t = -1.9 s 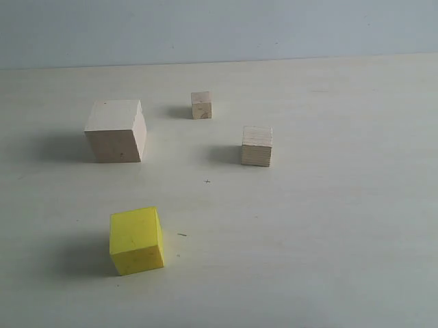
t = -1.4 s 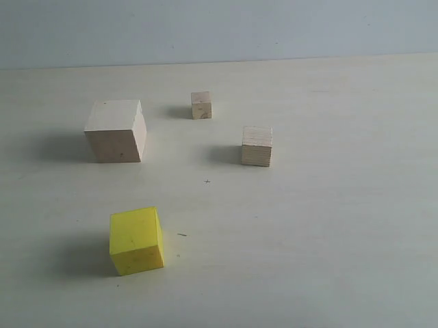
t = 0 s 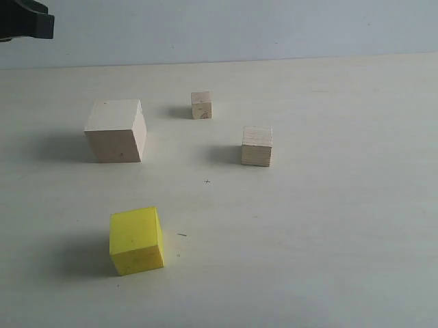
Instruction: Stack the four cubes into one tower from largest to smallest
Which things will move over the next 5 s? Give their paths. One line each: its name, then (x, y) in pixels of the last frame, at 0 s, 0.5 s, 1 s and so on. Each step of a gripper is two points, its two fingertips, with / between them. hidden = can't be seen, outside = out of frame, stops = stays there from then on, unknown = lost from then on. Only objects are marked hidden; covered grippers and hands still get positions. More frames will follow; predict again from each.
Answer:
large wooden cube: (116, 131) (116, 131) (116, 131) (116, 131) (116, 131) (116, 131) (116, 131) (116, 131) (116, 131) (121, 130) (142, 137)
robot's left gripper: (43, 13)/(43, 13) (43, 11)/(43, 12) (40, 6)/(41, 6) (56, 30)/(56, 30) (77, 65)/(77, 65) (74, 79)/(74, 80) (81, 101)/(81, 101) (70, 96)/(71, 96) (82, 104)/(82, 104) (105, 101)/(106, 102) (125, 117)/(125, 117)
robot's right gripper: outside outside outside outside (382, 116)/(382, 116) (325, 160)/(325, 159) (350, 90)/(350, 90) (335, 105)/(335, 105) (336, 104)/(336, 104) (346, 99)/(347, 99) (348, 99)/(348, 99)

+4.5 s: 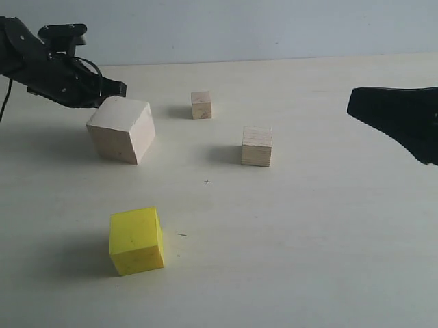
large wooden cube: (121, 130) (142, 137) (163, 143) (171, 144) (176, 147) (176, 153) (173, 165) (170, 174) (170, 175) (172, 175) (175, 176)
robot's left gripper: (105, 101)/(106, 102) (125, 117)/(125, 117) (143, 128)/(143, 128) (152, 91)/(152, 91) (167, 92)/(168, 92) (185, 111)/(185, 111) (187, 128)/(188, 128) (171, 105)/(172, 105) (125, 147)/(125, 147) (142, 177)/(142, 177) (145, 174)/(145, 174)
robot's right gripper: (346, 99)/(347, 99) (348, 99)/(348, 99) (350, 98)/(350, 98) (363, 92)/(363, 92) (360, 93)/(360, 93) (356, 94)/(357, 94) (356, 94)/(357, 94) (356, 94)/(357, 94) (356, 95)/(356, 95) (356, 95)/(356, 95) (353, 97)/(353, 97)

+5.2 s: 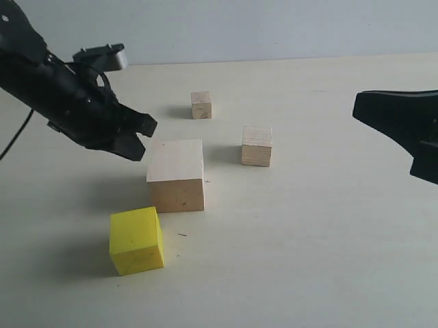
yellow cube: (136, 241) (136, 241) (136, 241) (136, 241) (136, 241) (136, 241) (136, 241) (136, 241) (136, 230) (132, 184) (129, 138)
robot's left gripper: (142, 156)/(142, 156) (97, 180)/(100, 183) (106, 185)/(118, 236) (115, 168)/(120, 225) (124, 187)/(121, 243) (124, 189)/(119, 245) (130, 206)/(126, 258) (135, 212)/(133, 262) (134, 225)/(131, 266) (99, 190)/(91, 235) (130, 110)/(128, 151)
robot's right gripper: (352, 103)/(352, 102) (351, 105)/(352, 105) (340, 115)/(341, 115) (339, 128)/(340, 128) (345, 133)/(345, 133) (344, 134)/(344, 134) (344, 134)/(344, 134) (344, 134)/(344, 134) (344, 134)/(344, 134) (344, 135)/(344, 135) (338, 141)/(339, 141)

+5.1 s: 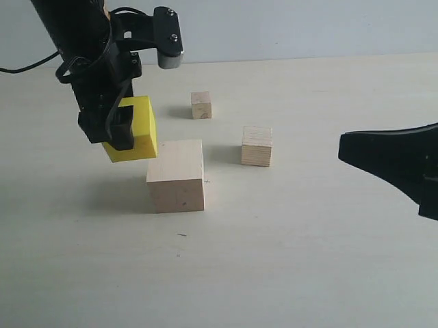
yellow cube: (129, 128) (145, 129) (161, 130) (165, 133) (163, 139) (164, 145) (165, 149) (164, 149) (166, 148) stops
robot's left gripper: (129, 110)/(128, 150) (135, 119)/(127, 158) (162, 111)/(158, 146) (163, 116)/(159, 152) (166, 124)/(160, 160) (166, 124)/(160, 160) (165, 124)/(162, 161) (164, 124)/(161, 159) (165, 123)/(162, 158) (166, 122)/(163, 157) (169, 121)/(165, 156)

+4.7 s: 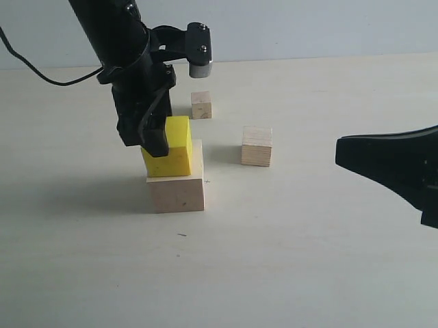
robot's left gripper: (167, 121)/(163, 157) (169, 121)/(165, 156) (169, 121)/(165, 156) (169, 120)/(165, 157) (162, 91)/(159, 132) (142, 58)/(142, 59) outside outside outside outside outside
robot's right gripper: (332, 149)/(332, 149) (332, 149)/(332, 149) (332, 149)/(332, 149) (332, 149)/(332, 149) (332, 149)/(332, 149) (347, 130)/(347, 130) outside (259, 35)/(259, 35) outside outside outside

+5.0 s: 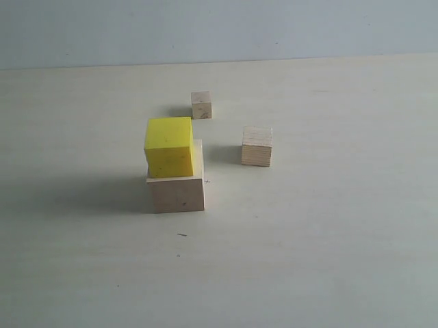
robot's left gripper: outside outside outside outside outside outside outside (0, 14)/(1, 14) (0, 15)/(1, 15) outside/(0, 20) outside/(0, 21)
robot's right gripper: outside outside outside outside outside (286, 36)/(287, 36) (280, 44)/(283, 43) (268, 95)/(284, 71) (251, 113)/(266, 87) (249, 142)/(260, 114) (250, 151)/(260, 123)

